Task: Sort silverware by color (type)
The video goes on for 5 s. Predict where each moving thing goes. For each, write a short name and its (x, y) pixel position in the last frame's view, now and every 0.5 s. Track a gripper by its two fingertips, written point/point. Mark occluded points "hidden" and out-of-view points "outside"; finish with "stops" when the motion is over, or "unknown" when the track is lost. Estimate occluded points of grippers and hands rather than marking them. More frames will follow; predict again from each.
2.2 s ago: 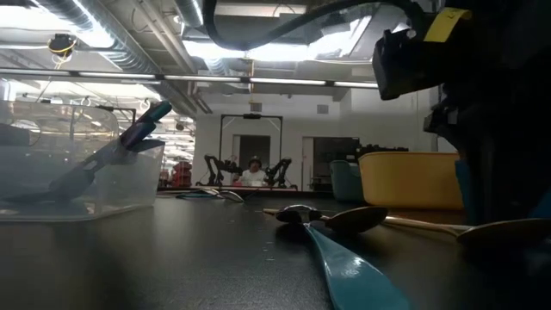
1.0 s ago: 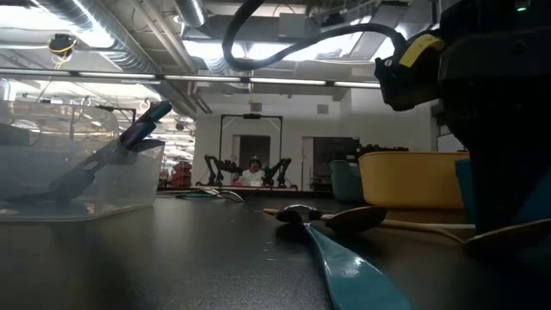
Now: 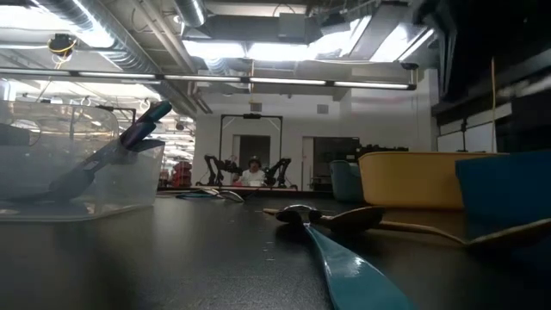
white spoon: (527, 87) (510, 73) hidden hidden hidden hidden hidden hidden hidden hidden hidden
robot's left gripper: outside outside outside outside outside outside outside (236, 75)/(238, 72) (208, 113)/(210, 113) (160, 163)/(162, 164) (145, 178)/(148, 180)
robot's right gripper: (444, 100)/(444, 100) (448, 56)/(447, 56) (429, 108)/(429, 108) (418, 156)/(418, 156) (419, 172)/(419, 172) (419, 172)/(418, 171) (420, 172)/(417, 171) (420, 173)/(417, 171) (420, 173)/(417, 171) (419, 172)/(417, 171) (415, 171)/(412, 170)

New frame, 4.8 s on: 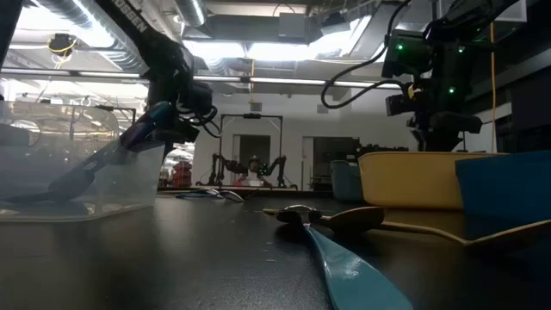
teal-handled utensil: (182, 193) (182, 193) (182, 193) (182, 193) (182, 193) (181, 192) (176, 179) (172, 135) (168, 90) (124, 90) (95, 110)
robot's left gripper: (152, 174)/(154, 175) (143, 187)/(145, 189) (149, 185)/(152, 187) (147, 188)/(149, 189) (145, 196)/(147, 196) (145, 196)/(145, 197) (155, 181)/(155, 181) (173, 140)/(173, 140) (156, 104)/(155, 103) (98, 96)/(96, 96) (94, 117)/(92, 117)

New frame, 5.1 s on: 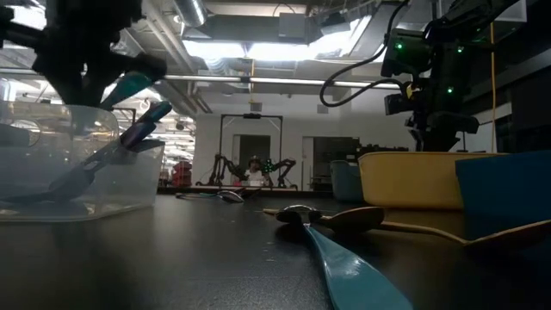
teal-handled utensil: (91, 116) (89, 150) (96, 156) stops
robot's left gripper: (87, 125)/(85, 125) (84, 151)/(79, 150) (98, 152)/(86, 152) (97, 150)/(88, 150) (135, 101)/(128, 99) (222, 30)/(217, 26) (236, 27)/(233, 24) stops
robot's right gripper: (415, 171)/(412, 170) (414, 171)/(412, 169) (409, 169)/(407, 168) (409, 168)/(407, 166) (391, 133)/(390, 134) (376, 100)/(376, 105) (399, 54)/(395, 66) (412, 87)/(402, 98) (409, 168)/(405, 171) (398, 181)/(395, 184) (397, 201)/(393, 202)

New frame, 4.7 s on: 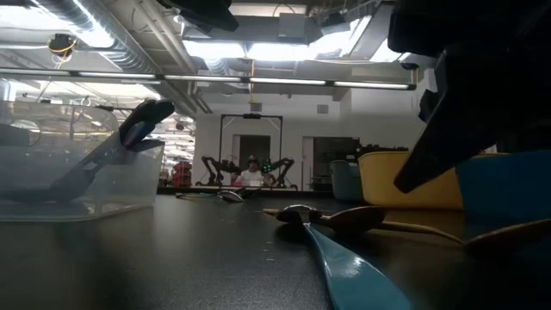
long gold spoon: (449, 233) (441, 233) (429, 227) (418, 223) (409, 215) (406, 203) (403, 154) (443, 90) (484, 75) (518, 83) (525, 120)
gold spoon: (332, 219) (332, 219) (332, 219) (313, 218) (295, 218) stops
teal-handled spoon: (341, 262) (341, 262) (341, 262) (335, 262) (328, 263) stops
robot's right gripper: (394, 179)/(392, 183) (397, 227)/(393, 224) (393, 231)/(391, 226) (410, 238)/(407, 233) (407, 234)/(407, 234) (409, 216)/(409, 216) (399, 161)/(399, 161) (417, 95)/(417, 95) (464, 73)/(464, 73) (549, 72)/(549, 72) outside

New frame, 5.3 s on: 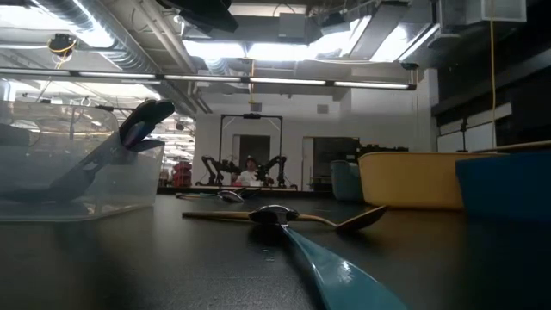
robot's left gripper: (235, 28)/(231, 25) (235, 28)/(231, 25) (235, 28)/(231, 25) (235, 28)/(232, 25) (235, 28)/(232, 25) (249, 8)/(249, 1) outside (154, 60)/(168, 48) (137, 150)/(159, 136) (230, 153)/(243, 141) (271, 91)/(284, 78)

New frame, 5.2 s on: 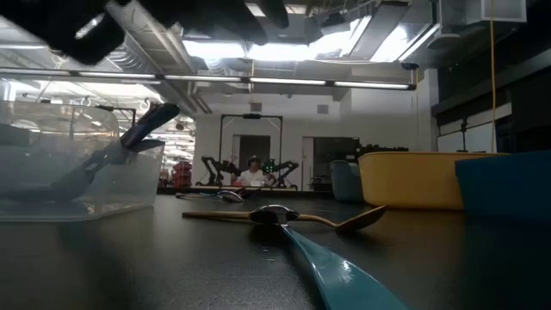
teal-handled spoon: (327, 263) (327, 263) (327, 263) (320, 263) (301, 263) (291, 262) (281, 262) (277, 262) (277, 262) (284, 263) (290, 264)
robot's left gripper: (269, 51)/(283, 39) (345, 104)/(360, 95) (287, 162)/(302, 156) (290, 212)/(304, 207) (275, 222)/(288, 219) (270, 222)/(284, 218) (253, 182)/(266, 179) (256, 192)/(270, 188) (256, 192)/(270, 189) (261, 227)/(275, 224) (251, 244)/(266, 242)

